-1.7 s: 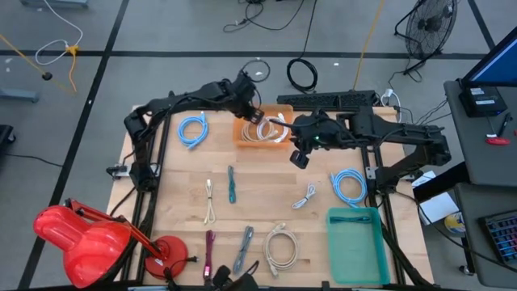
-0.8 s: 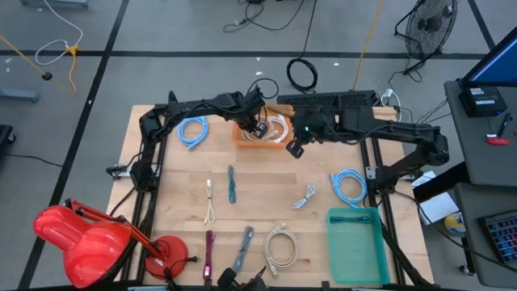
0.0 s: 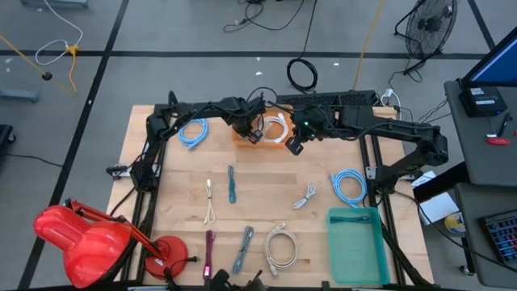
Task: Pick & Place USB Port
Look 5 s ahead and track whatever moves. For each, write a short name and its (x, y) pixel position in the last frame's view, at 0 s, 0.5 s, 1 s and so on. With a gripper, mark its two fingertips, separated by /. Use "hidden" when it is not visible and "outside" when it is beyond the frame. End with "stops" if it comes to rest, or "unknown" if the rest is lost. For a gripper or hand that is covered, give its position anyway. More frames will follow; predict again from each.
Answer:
robot's left gripper: (243, 133)/(243, 133) (243, 134)/(243, 134) (244, 127)/(244, 127) (247, 130)/(247, 130) (247, 129)/(247, 129) (249, 132)/(249, 132) (247, 143)/(247, 143) (238, 141)/(238, 141) (246, 127)/(246, 127) (231, 114)/(231, 114) (216, 119)/(216, 119)
robot's right gripper: (293, 130)/(293, 130) (293, 130)/(293, 130) (288, 136)/(288, 136) (282, 142)/(282, 142) (283, 143)/(283, 143) (284, 142)/(284, 142) (285, 143)/(285, 143) (288, 144)/(288, 144) (288, 137)/(288, 137) (287, 129)/(287, 129) (302, 128)/(302, 128)

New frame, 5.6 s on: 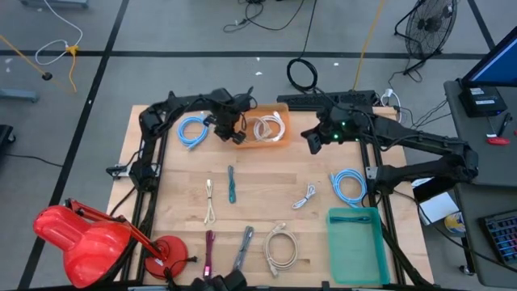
robot's left gripper: (224, 142)/(224, 142) (229, 136)/(229, 136) (235, 129)/(235, 129) (254, 151)/(254, 151) (256, 152)/(256, 152) (256, 145)/(256, 145) (259, 142)/(259, 142) (263, 155)/(263, 155) (251, 145)/(251, 145) (212, 126)/(212, 126) (195, 139)/(195, 139)
robot's right gripper: (301, 134)/(301, 134) (300, 137)/(300, 137) (300, 137)/(300, 137) (299, 135)/(299, 135) (299, 137)/(299, 137) (299, 138)/(299, 138) (299, 138)/(299, 138) (299, 138)/(299, 138) (299, 138)/(299, 138) (300, 137)/(300, 137) (307, 146)/(307, 146)

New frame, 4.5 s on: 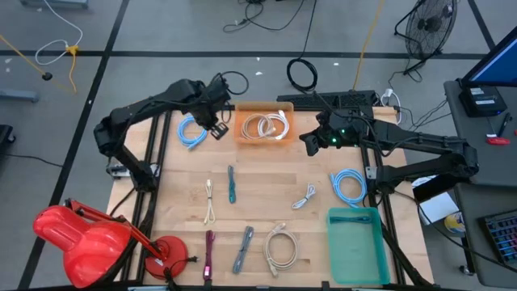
robot's left gripper: (212, 126)/(212, 126) (195, 139)/(195, 139) (195, 146)/(195, 146) (194, 165)/(194, 165) (205, 188)/(205, 188) (217, 216)/(217, 216) (216, 240)/(216, 240) (207, 237)/(207, 238) (198, 245)/(209, 248) (203, 246)/(213, 250) (205, 245)/(212, 248)
robot's right gripper: (300, 137)/(300, 137) (307, 146)/(307, 146) (303, 186)/(303, 186) (307, 203)/(307, 203) (309, 202)/(309, 202) (320, 200)/(320, 200) (319, 186)/(319, 186) (300, 183)/(300, 183) stops

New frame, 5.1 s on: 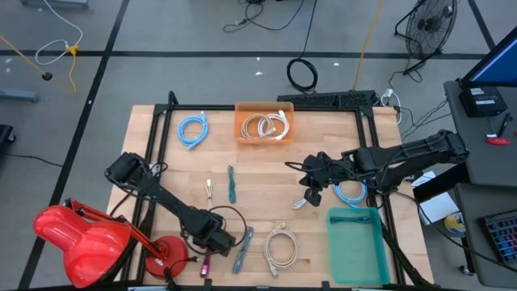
maroon bundled cable: (208, 254) (211, 246) (235, 190) (254, 161) (267, 161) (279, 163) (285, 168) (298, 182) (312, 197) (349, 200) (355, 216)
robot's left gripper: (206, 245)/(210, 247) (213, 237)/(214, 238) (230, 180)/(231, 180) (257, 149)/(257, 149) (266, 154)/(266, 155) (282, 152)/(283, 153) (282, 156)/(282, 156) (281, 152)/(282, 158) (256, 156)/(261, 163) (248, 160)/(253, 166) (242, 164)/(248, 170)
robot's right gripper: (300, 182)/(300, 182) (294, 191)/(294, 191) (286, 184)/(286, 183) (287, 176)/(284, 171) (281, 171)/(279, 165) (282, 173)/(279, 167) (281, 172)/(280, 169) (281, 172)/(281, 172) (305, 201)/(304, 201) (362, 203)/(362, 203) (361, 219)/(361, 218)

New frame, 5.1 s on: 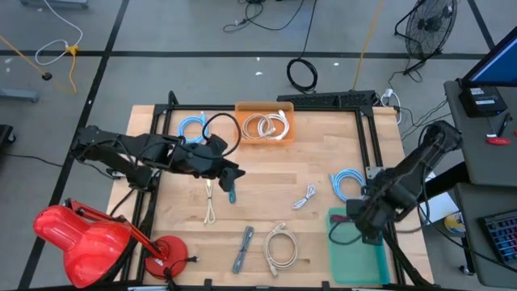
robot's left gripper: (240, 166)/(246, 172) (239, 167)/(244, 175) (238, 167)/(243, 175) (238, 167)/(243, 175) (238, 166)/(243, 174) (238, 166)/(243, 174) (238, 166)/(243, 174) (238, 165)/(243, 173) (240, 164)/(245, 172) (244, 158)/(249, 166) (248, 144)/(253, 150)
robot's right gripper: (362, 223)/(362, 222) (363, 233)/(364, 233) (364, 234)/(364, 233) (362, 231)/(362, 231) (359, 224)/(359, 223) (358, 224)/(358, 223) (357, 226)/(358, 222) (359, 232)/(360, 224) (337, 222)/(339, 216) (315, 177)/(316, 172) (309, 143)/(309, 139)

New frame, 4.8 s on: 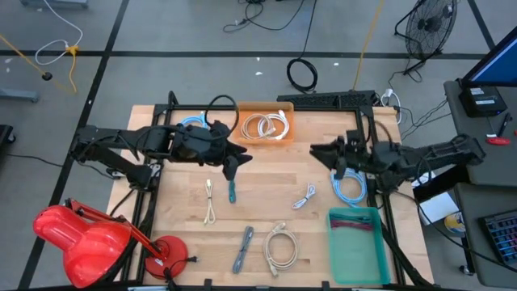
robot's left gripper: (248, 149)/(253, 157) (247, 137)/(253, 142) (245, 124)/(252, 127) (246, 122)/(253, 125) (246, 124)/(253, 128) (247, 125)/(254, 129) (247, 127)/(254, 131) stops
robot's right gripper: (310, 151)/(311, 147) (304, 135)/(304, 132) (295, 140)/(295, 137) (298, 153)/(297, 150) (330, 173)/(332, 170) (354, 175)/(357, 169) (353, 175)/(356, 170) (353, 177)/(357, 172) (355, 178)/(360, 171) (349, 178)/(355, 172) (347, 179)/(349, 177)

